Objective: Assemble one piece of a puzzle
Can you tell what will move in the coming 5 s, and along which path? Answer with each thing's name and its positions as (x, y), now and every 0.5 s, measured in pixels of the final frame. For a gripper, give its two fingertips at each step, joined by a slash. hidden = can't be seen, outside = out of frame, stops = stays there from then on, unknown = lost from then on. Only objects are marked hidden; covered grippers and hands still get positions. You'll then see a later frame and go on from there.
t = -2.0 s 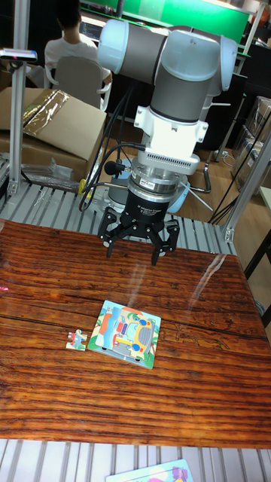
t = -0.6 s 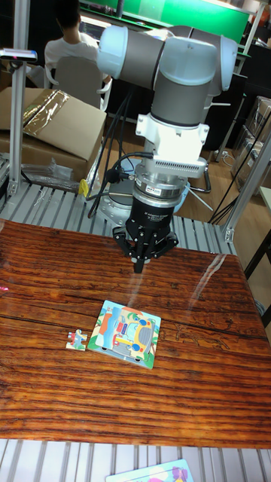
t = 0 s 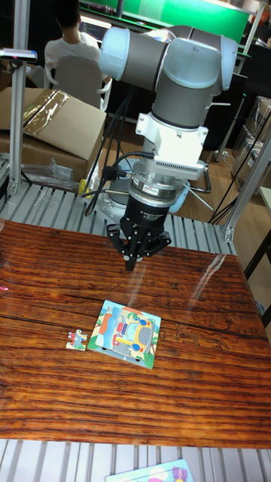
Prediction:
black two-finger gripper: (127, 270)/(131, 271) (124, 272)/(128, 273) (123, 273)/(127, 274) (123, 274)/(127, 274) (123, 273)/(127, 274) (124, 273)/(129, 273) (130, 272)/(133, 273) (126, 269)/(130, 270) (123, 267)/(127, 267) stops

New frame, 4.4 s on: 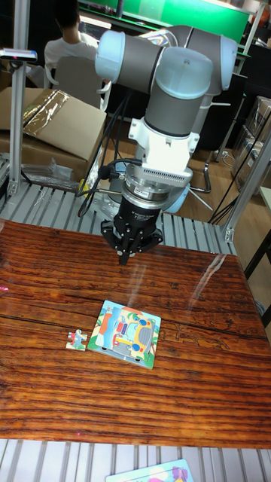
black two-finger gripper: (121, 264)/(124, 265) (122, 266)/(126, 266) (124, 267)/(128, 268) (123, 268)/(127, 269) (119, 269)/(123, 270) (95, 281)/(99, 281) (83, 294)/(88, 294) (80, 309)/(87, 309) (76, 323)/(86, 323) (71, 325)/(88, 324) (65, 328)/(92, 326)

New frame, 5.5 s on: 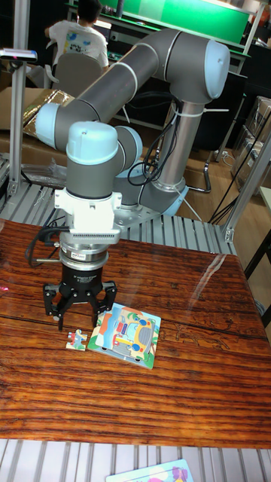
black two-finger gripper: (61, 330)/(95, 327) (67, 334)/(96, 326) (73, 334)/(92, 328) (82, 331)/(86, 332) (84, 332)/(88, 332) (86, 332)/(90, 332) (87, 332)/(91, 332) (86, 330)/(90, 330) (85, 328)/(89, 328) stops

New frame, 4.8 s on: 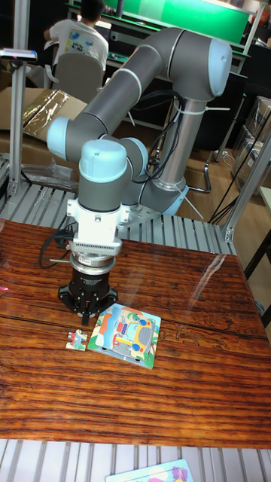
black two-finger gripper: (83, 325)/(87, 325) (85, 327)/(89, 328) (87, 330)/(91, 331) (91, 333)/(94, 334) (91, 335)/(95, 336) (84, 336)/(88, 337) (77, 337)/(81, 338) (71, 339)/(79, 340) (65, 341)/(83, 343) (59, 344)/(88, 346) (59, 341)/(73, 344)

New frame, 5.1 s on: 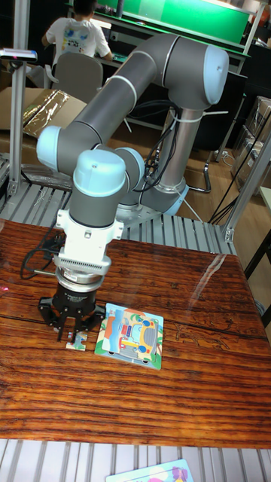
black two-finger gripper: (59, 341)/(73, 344) (60, 336)/(69, 338) (62, 331)/(66, 332) (62, 340)/(70, 342) (57, 336)/(84, 340) (54, 334)/(95, 339) (55, 335)/(94, 340) (56, 335)/(92, 340) (56, 335)/(91, 340) (57, 335)/(90, 339) (58, 335)/(89, 339)

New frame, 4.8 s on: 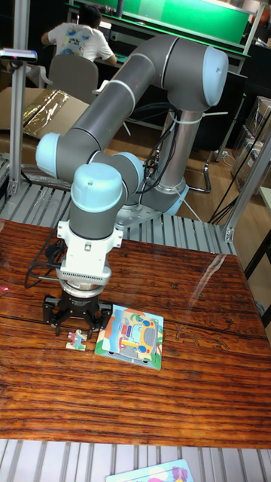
small jigsaw puzzle piece: (77, 341) (76, 341) (75, 341) (74, 341) (74, 341) (75, 341) (76, 339) (78, 335) (84, 333) (98, 335) (110, 338)
black two-finger gripper: (57, 335)/(89, 339) (59, 336)/(88, 340) (60, 337)/(87, 340) (61, 337)/(86, 341) (63, 337)/(86, 341) (64, 337)/(87, 341) (66, 334)/(88, 338) (67, 330)/(89, 335) (74, 328)/(95, 333) (88, 330)/(110, 335) (100, 333)/(121, 339)

